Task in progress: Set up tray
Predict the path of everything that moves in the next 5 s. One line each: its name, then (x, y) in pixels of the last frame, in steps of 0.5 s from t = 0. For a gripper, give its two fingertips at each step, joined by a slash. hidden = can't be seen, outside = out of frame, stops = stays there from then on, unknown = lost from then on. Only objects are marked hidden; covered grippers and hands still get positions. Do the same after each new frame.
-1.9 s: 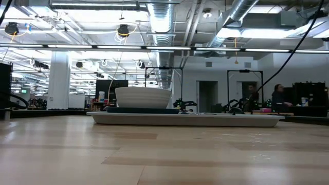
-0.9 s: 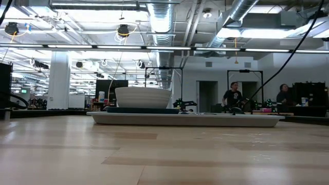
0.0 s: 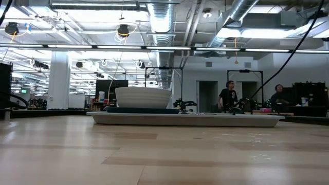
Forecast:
knife with cream handle: hidden hidden hidden (195, 12) (202, 61) (207, 95) (215, 96) (219, 108) stops
robot's right gripper: outside outside outside outside/(199, 1) (208, 68)/(210, 69) (202, 93)/(204, 94) (210, 95)/(212, 95) (216, 109)/(218, 110) stops

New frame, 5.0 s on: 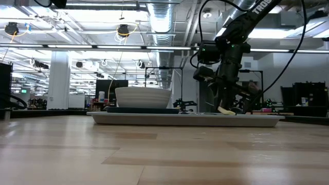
robot's left gripper: outside outside outside outside outside (81, 17)/(70, 4) (77, 37)/(64, 24) (77, 39)/(65, 26) stops
robot's right gripper: (216, 109)/(219, 111) (216, 109)/(219, 111) (216, 110)/(219, 111) (213, 109)/(220, 111) (207, 96)/(212, 99) (222, 73)/(226, 78) outside outside (297, 21)/(287, 28) (283, 34)/(274, 40) (283, 35)/(274, 40)

